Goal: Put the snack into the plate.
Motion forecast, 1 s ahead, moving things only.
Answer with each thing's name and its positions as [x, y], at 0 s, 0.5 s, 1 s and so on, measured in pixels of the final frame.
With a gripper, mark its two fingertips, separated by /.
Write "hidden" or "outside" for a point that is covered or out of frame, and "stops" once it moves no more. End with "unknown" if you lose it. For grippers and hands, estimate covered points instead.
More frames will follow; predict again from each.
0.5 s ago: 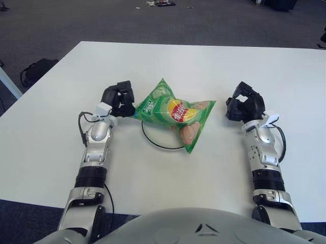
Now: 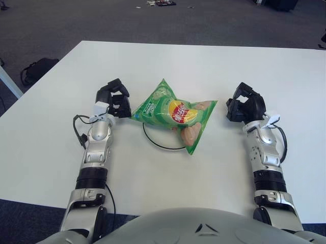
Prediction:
left gripper: [126, 97]/[128, 96] [120, 96]/[121, 94] [117, 95]/[118, 93]

